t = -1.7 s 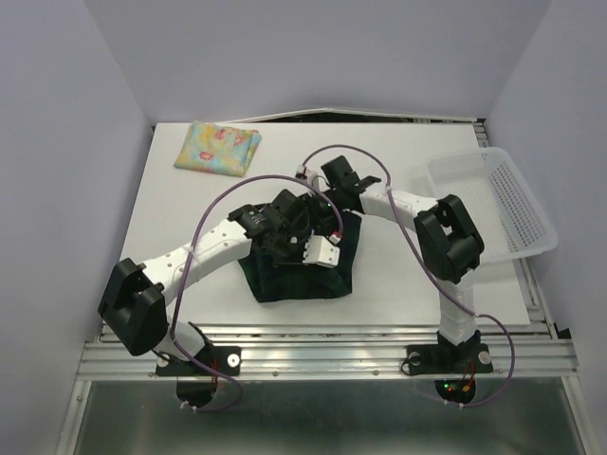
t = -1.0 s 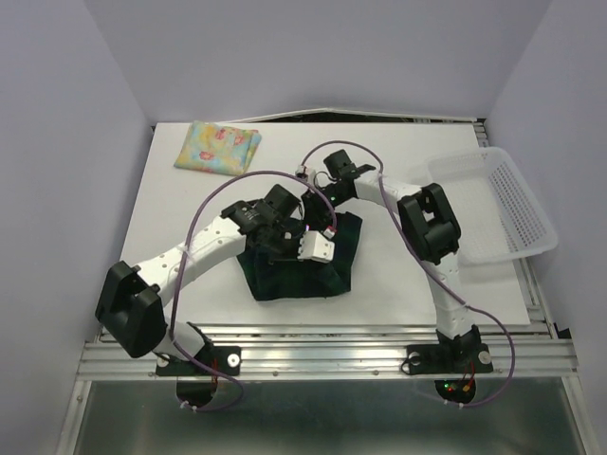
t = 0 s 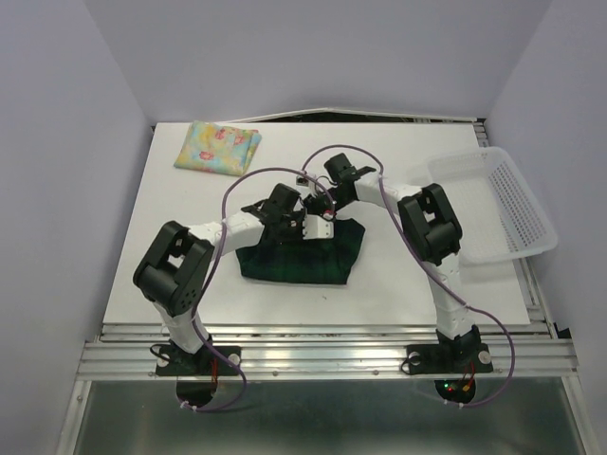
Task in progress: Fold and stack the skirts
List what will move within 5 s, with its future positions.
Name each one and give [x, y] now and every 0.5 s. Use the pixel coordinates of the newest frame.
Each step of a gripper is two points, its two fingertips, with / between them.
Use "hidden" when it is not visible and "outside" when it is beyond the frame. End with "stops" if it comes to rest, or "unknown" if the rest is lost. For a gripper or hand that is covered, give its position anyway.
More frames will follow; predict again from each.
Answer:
dark green plaid skirt: [300, 250] [300, 250] [299, 249] [299, 245] [302, 235] [304, 224] [306, 219] [308, 218] stops
robot's left gripper: [294, 224]/[294, 235] [292, 206]/[295, 234] [278, 172]/[293, 203] [273, 237]/[286, 239] [278, 224]/[285, 221] [231, 174]/[252, 176] [200, 217]/[220, 202] [187, 221]/[205, 202] [182, 224]/[200, 204] [185, 232]/[202, 211] [203, 242]/[218, 224]
robot's right gripper: [306, 237]/[308, 235] [318, 175]/[328, 168] [346, 169]/[353, 166] [306, 234]/[312, 234] [313, 225]/[320, 223] [299, 203]/[313, 193] [253, 214]/[275, 199] [251, 220]/[266, 208] [236, 217]/[251, 204] [247, 225]/[256, 216] [256, 212]/[256, 212]

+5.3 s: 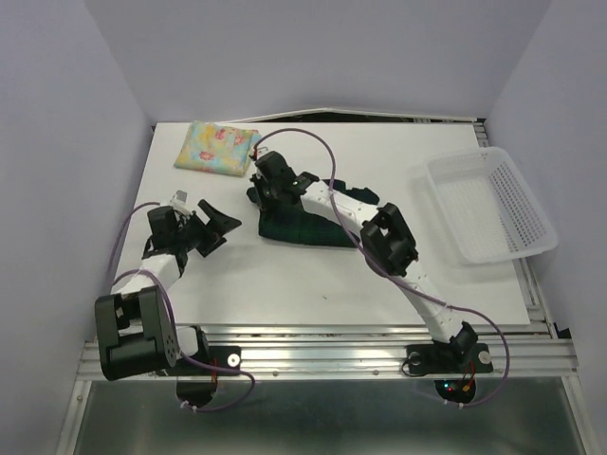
dark green plaid skirt: [311, 213] [309, 213] [308, 212] [311, 209] [313, 207] [311, 206] [307, 200] [303, 187] [293, 168] [262, 147] [250, 131]
robot's left gripper: [226, 237]/[240, 221] [253, 225]/[267, 212] [271, 218]/[280, 206] [274, 215]/[284, 204] [274, 213]/[287, 202] [263, 219]/[279, 207] [275, 217]/[285, 208] [272, 195]/[275, 194] [258, 157]/[262, 158] [229, 140]/[233, 140] [221, 121]/[225, 122]
robot's right gripper: [259, 203]/[259, 203] [254, 201]/[254, 201] [255, 198]/[255, 198] [257, 196]/[257, 196] [262, 192]/[262, 192] [260, 188]/[260, 188] [258, 188]/[258, 188] [264, 167]/[291, 163] [343, 95]/[374, 97] [334, 112]/[364, 112] [333, 113]/[364, 112]

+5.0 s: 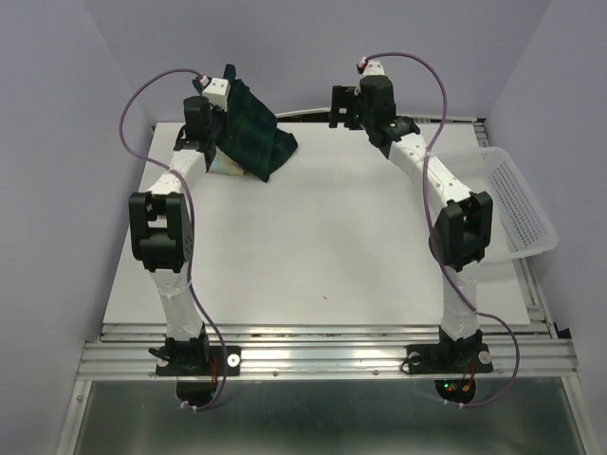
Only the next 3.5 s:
dark green plaid skirt: [250, 131] [226, 128] [222, 135] [217, 141] [211, 141] stops
robot's left gripper: [221, 121]/[225, 122] [194, 121]/[198, 121] [191, 154]/[194, 153] [186, 149]/[190, 148] [173, 143]/[182, 142] [143, 137]/[169, 134] [109, 88]/[146, 88] [218, 155]/[247, 166]
robot's right gripper: [333, 113]/[364, 112] [332, 113]/[363, 113] [333, 124]/[363, 123] [333, 125]/[363, 124] [333, 132]/[362, 130] [332, 132]/[362, 130] [339, 140]/[368, 136] [372, 192]/[399, 189]

